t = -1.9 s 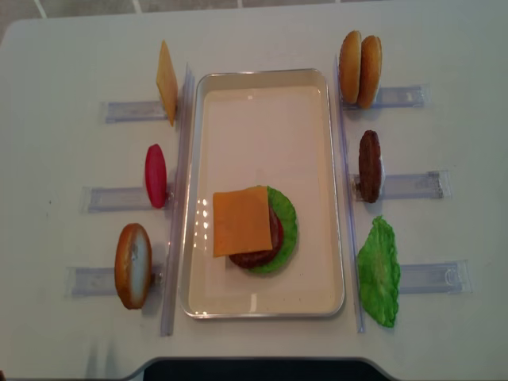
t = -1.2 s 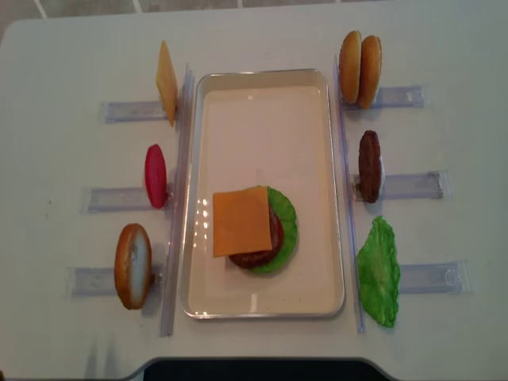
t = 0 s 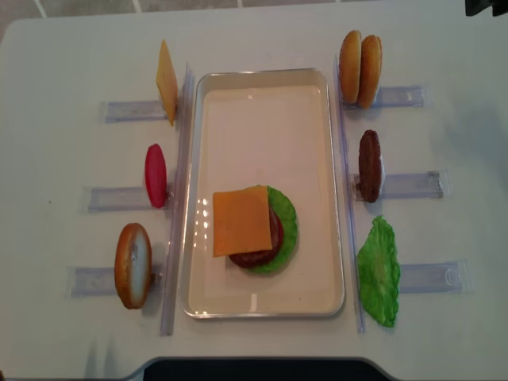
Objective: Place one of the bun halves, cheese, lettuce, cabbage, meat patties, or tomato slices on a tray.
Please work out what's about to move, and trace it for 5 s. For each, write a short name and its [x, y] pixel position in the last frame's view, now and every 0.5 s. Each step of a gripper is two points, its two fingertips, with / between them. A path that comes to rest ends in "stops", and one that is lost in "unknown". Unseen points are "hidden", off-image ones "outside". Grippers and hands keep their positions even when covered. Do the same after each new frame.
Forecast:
sesame top bun: [350, 67] [350, 67] [350, 67] [350, 67] [350, 67] [350, 68] [350, 69] [352, 70] [368, 52] [380, 24] [371, 149]
black robot gripper: [468, 15]/[500, 13] [426, 21]/[464, 15] [364, 26]/[402, 24] [331, 37]/[367, 37] [334, 48]/[369, 48] [334, 55]/[368, 54] [337, 63]/[364, 62] [343, 65]/[365, 62] [358, 37]/[381, 34] [371, 12]/[396, 10] [362, 145]/[393, 143]

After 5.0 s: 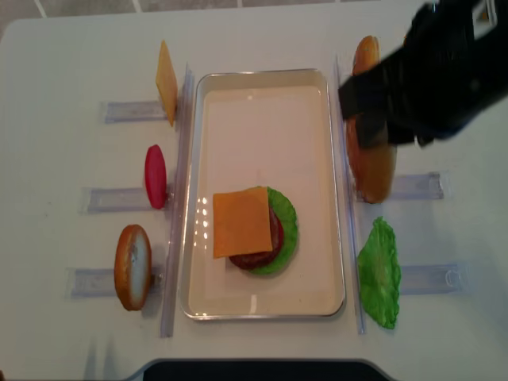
sesame top bun: [371, 149] [354, 255] [252, 296] [227, 245] [229, 218] [234, 215] [237, 222] [237, 224] [239, 224] [244, 225] [246, 226]
black robot gripper: [362, 145]/[393, 143] [336, 258]/[366, 257] [251, 298]/[275, 296] [230, 233]/[248, 236] [233, 205]/[248, 209] [236, 202]/[249, 207] [238, 210]/[251, 214] [236, 209]/[255, 216] [244, 201]/[264, 208] [291, 165]/[313, 172] [441, 94]/[454, 121]

